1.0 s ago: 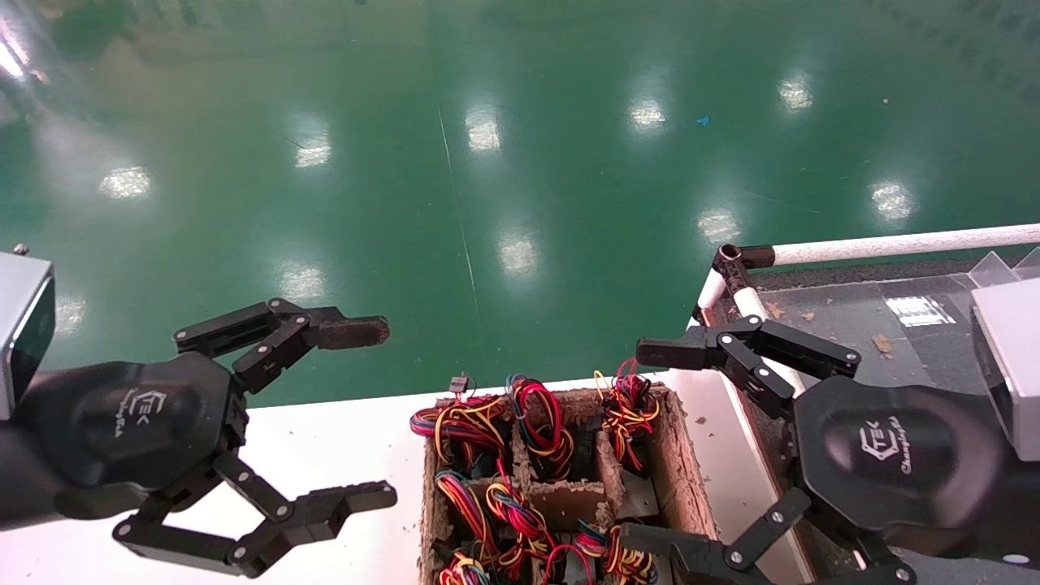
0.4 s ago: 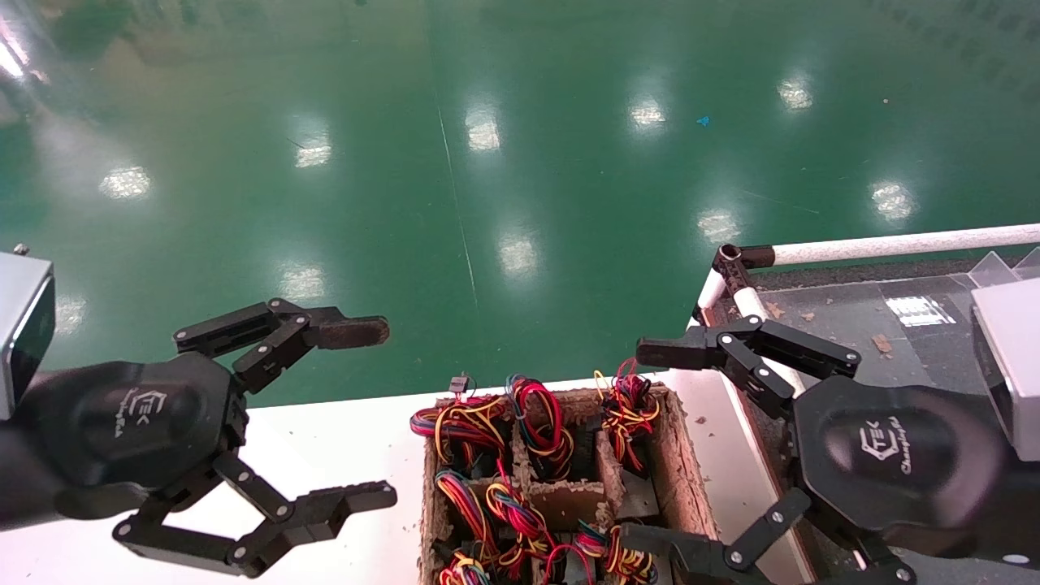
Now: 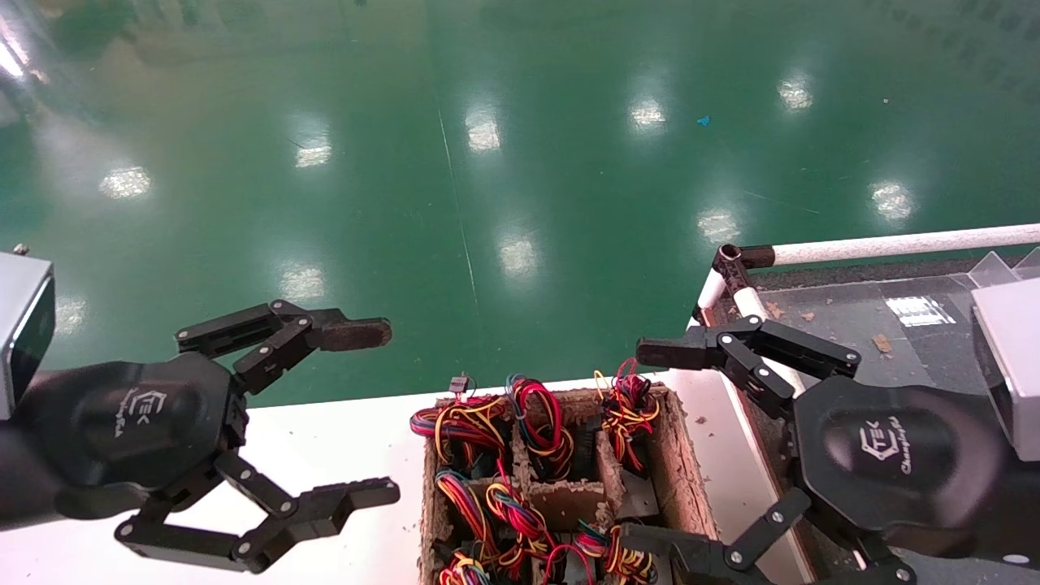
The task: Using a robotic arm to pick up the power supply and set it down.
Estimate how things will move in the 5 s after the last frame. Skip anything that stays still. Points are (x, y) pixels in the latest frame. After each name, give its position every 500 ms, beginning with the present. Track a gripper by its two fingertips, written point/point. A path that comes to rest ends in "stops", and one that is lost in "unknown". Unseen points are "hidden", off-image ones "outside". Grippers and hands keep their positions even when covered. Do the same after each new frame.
gray power supply with colored cables: (635, 566) (635, 566) (635, 566) (635, 566) (635, 566) (635, 566) (635, 566) (635, 562) (635, 557) (653, 541) (709, 377)
robot's left gripper: (192, 493)/(220, 330) (211, 471)/(232, 342) (237, 432)/(245, 368) (246, 405)/(248, 390) (246, 404)/(248, 391) (239, 426)/(246, 372) (216, 465)/(234, 345) (193, 491)/(222, 331) stops
robot's right gripper: (568, 483)/(590, 339) (568, 483)/(590, 339) (568, 483)/(590, 339) (568, 483)/(590, 339) (569, 494)/(591, 357) (576, 562)/(593, 449) (570, 561)/(586, 467) (565, 539)/(577, 473) (569, 517)/(575, 489) (591, 443)/(595, 426) (707, 216)/(715, 198)

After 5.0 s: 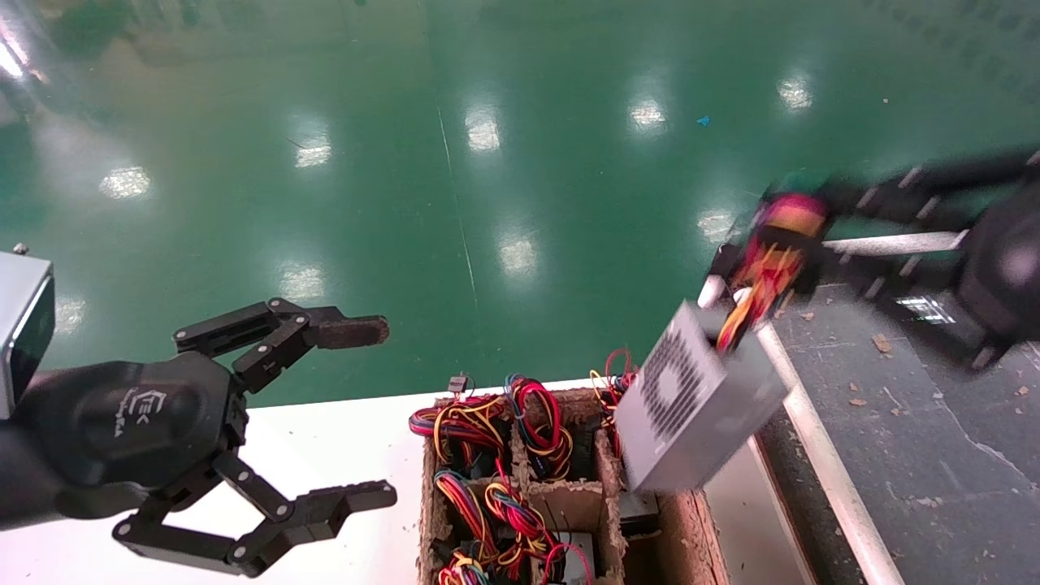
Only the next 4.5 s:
gray power supply with colored cables: (709, 377) (765, 336) (822, 294) (823, 279) (809, 270) (798, 266) (790, 268) (782, 269) stops
robot's right gripper: (707, 216)/(715, 198) (831, 113)/(843, 97) (842, 135)/(853, 123) (787, 127)/(796, 115) (778, 131)/(787, 119) (777, 153)/(794, 130) (766, 168)/(802, 120) (745, 178)/(795, 112) (693, 217)/(741, 144) (646, 270)/(687, 188)

